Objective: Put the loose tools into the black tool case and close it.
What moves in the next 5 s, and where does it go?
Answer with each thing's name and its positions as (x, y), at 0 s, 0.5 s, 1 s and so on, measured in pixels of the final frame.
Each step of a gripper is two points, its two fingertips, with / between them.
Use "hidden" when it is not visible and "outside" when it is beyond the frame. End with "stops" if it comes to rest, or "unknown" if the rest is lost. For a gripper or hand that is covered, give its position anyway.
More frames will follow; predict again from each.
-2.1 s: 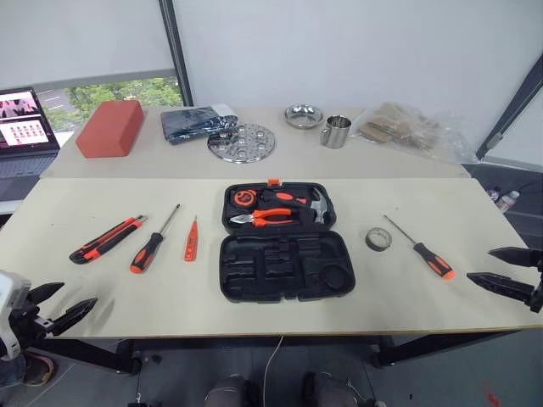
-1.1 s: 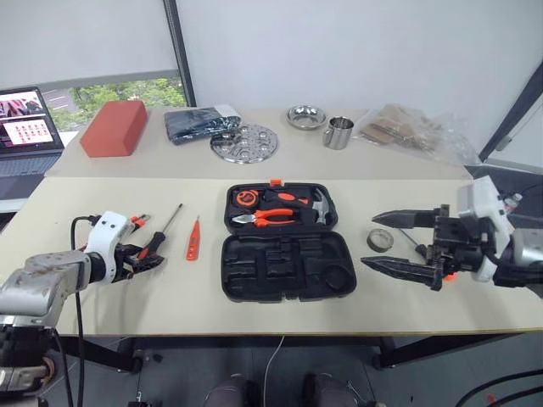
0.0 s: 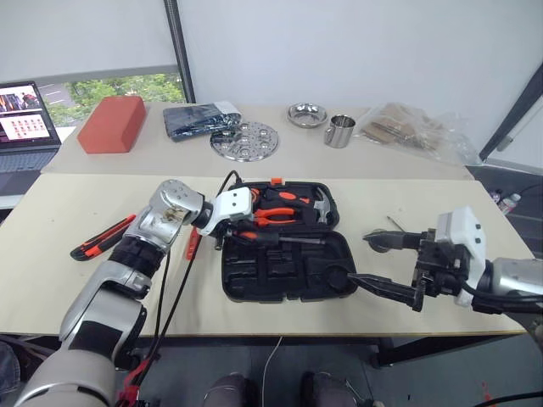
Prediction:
black and orange screwdriver: (427, 253) (427, 253) (425, 252) (418, 249) (415, 249) (331, 236) (298, 249) (295, 249) (294, 249) (300, 248) (295, 250)
left gripper: (255, 231)/(257, 242) (264, 236)/(265, 241) (277, 234)/(274, 245) (248, 217)/(244, 252) (225, 230)/(225, 266) (208, 246)/(205, 283) (208, 245)/(207, 281) (205, 245)/(206, 280) (174, 259)/(185, 288) (104, 276)/(135, 288) (186, 245)/(199, 248)
right gripper: (362, 237)/(347, 276) (366, 235)/(348, 272) (386, 237)/(363, 267) (460, 254)/(428, 265) (429, 256)/(411, 262) (348, 232)/(342, 245) (311, 243)/(309, 255) (297, 248)/(295, 255) (289, 232)/(286, 249) (302, 218)/(297, 256) (307, 227)/(298, 263)

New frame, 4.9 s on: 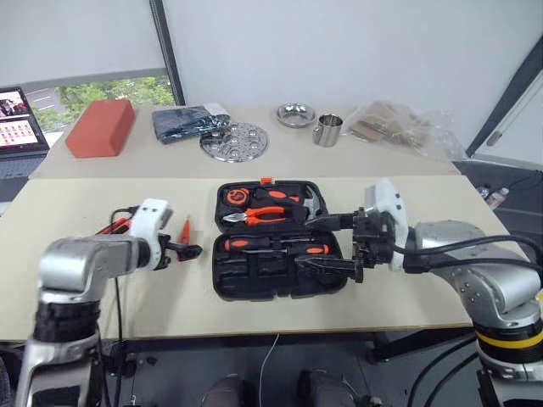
orange voltage tester pen: (184, 241) (189, 228) (249, 256) (259, 257) (260, 257) (260, 258) (258, 260) (255, 261) stops
orange and black utility knife: (100, 239) (111, 235) (109, 234) (109, 234) (109, 234) (108, 234) (108, 235) (107, 237) (103, 237) (118, 231) (256, 258)
left gripper: (185, 248)/(202, 250) (192, 233)/(188, 239) (238, 253)/(238, 263) (255, 250)/(254, 262) (264, 246)/(259, 266) (254, 254)/(255, 259) (163, 263)/(178, 272) (72, 272)/(101, 286) (77, 228)/(103, 248) (120, 226)/(130, 233) (253, 253)/(256, 270)
right gripper: (304, 223)/(294, 259) (322, 241)/(311, 279) (331, 268)/(322, 308) (335, 263)/(322, 301) (335, 265)/(321, 303) (328, 262)/(315, 301) (312, 246)/(302, 286) (296, 231)/(288, 270) (293, 241)/(288, 282) (312, 248)/(305, 288) (333, 256)/(322, 295)

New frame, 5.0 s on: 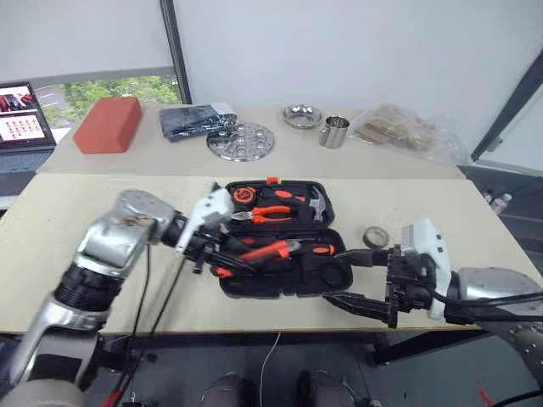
orange and black utility knife: (256, 258) (276, 278) stops
roll of black tape: (376, 238) (379, 239) (383, 241) (383, 241) (383, 241) (378, 238) (382, 238) (363, 245) (336, 257) (333, 274) (340, 273)
left gripper: (253, 253)/(256, 270) (275, 268)/(277, 287) (274, 273)/(274, 278) (275, 280)/(272, 284) (261, 218)/(268, 242) (247, 233)/(243, 269) (250, 230)/(251, 269) (251, 233)/(250, 271) (252, 237)/(247, 275) stops
right gripper: (333, 256)/(322, 295) (340, 260)/(322, 294) (344, 262)/(325, 296) (344, 264)/(326, 297) (453, 291)/(422, 309) (422, 245)/(395, 266) (386, 238)/(369, 251) (358, 246)/(345, 254) (331, 260)/(321, 271) (332, 280)/(327, 303) (342, 276)/(337, 298)

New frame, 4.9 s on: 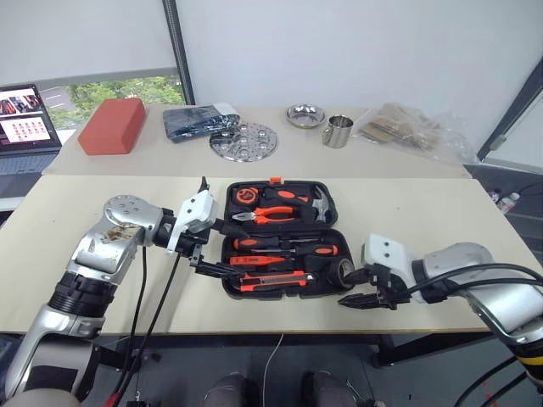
black and orange screwdriver: (271, 242) (271, 242) (271, 242) (265, 247) (262, 262) (262, 262) (259, 262) (264, 249) (270, 237) (270, 228) hidden
black and orange screwdriver: (300, 250) (300, 250) (300, 250) (294, 256) (293, 271) (293, 271) (290, 270) (294, 258) (299, 246) (297, 237) hidden
orange voltage tester pen: (256, 259) (256, 259) (256, 259) (248, 263) (246, 282) (246, 282) (243, 282) (248, 266) (253, 251) (252, 240) hidden
orange and black utility knife: (272, 280) (272, 280) (272, 280) (263, 283) (262, 304) (262, 304) (259, 304) (262, 287) (266, 269) (264, 257) hidden
roll of black tape: (341, 273) (337, 274) (336, 275) (331, 282) (330, 301) (330, 301) (327, 299) (329, 285) (331, 270) (327, 260) hidden
black plastic tool case: (284, 242) (284, 242) (284, 242) (278, 245) (277, 263) (277, 263) (273, 262) (279, 247) (284, 233) (285, 234) (296, 248)
left gripper: (249, 237)/(246, 275) (249, 237)/(246, 275) (207, 242)/(210, 251) (212, 261)/(211, 268) (207, 279)/(206, 283) (218, 220)/(216, 225) (224, 218)/(222, 223) (225, 210)/(224, 215) (225, 202)/(226, 207) (217, 202)/(222, 210) (235, 198)/(235, 202)
right gripper: (343, 279)/(338, 302) (339, 265)/(333, 284) (376, 242)/(374, 244) (346, 261)/(347, 267) (350, 292)/(350, 296) (337, 218)/(316, 230) (320, 219)/(319, 224) (333, 215)/(330, 221) (347, 212)/(342, 217) (357, 231)/(346, 239) (338, 291)/(335, 296)

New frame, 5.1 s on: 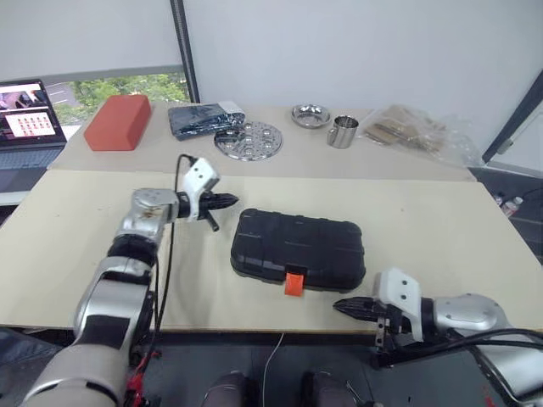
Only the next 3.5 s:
black plastic tool case: (298, 251) (303, 252) (311, 252) (307, 253) (305, 254) (299, 246) (294, 243) (293, 242)
left gripper: (238, 198)/(238, 201) (278, 219)/(277, 223) (309, 236)/(308, 239) (305, 242)/(304, 245) (302, 245)/(301, 249) stops
right gripper: (334, 304)/(333, 307) (333, 280)/(331, 283) (333, 263)/(331, 266) (329, 273)/(327, 276) (327, 281)/(325, 284) (333, 269)/(331, 271) (328, 261)/(326, 264) (327, 259)/(325, 262)

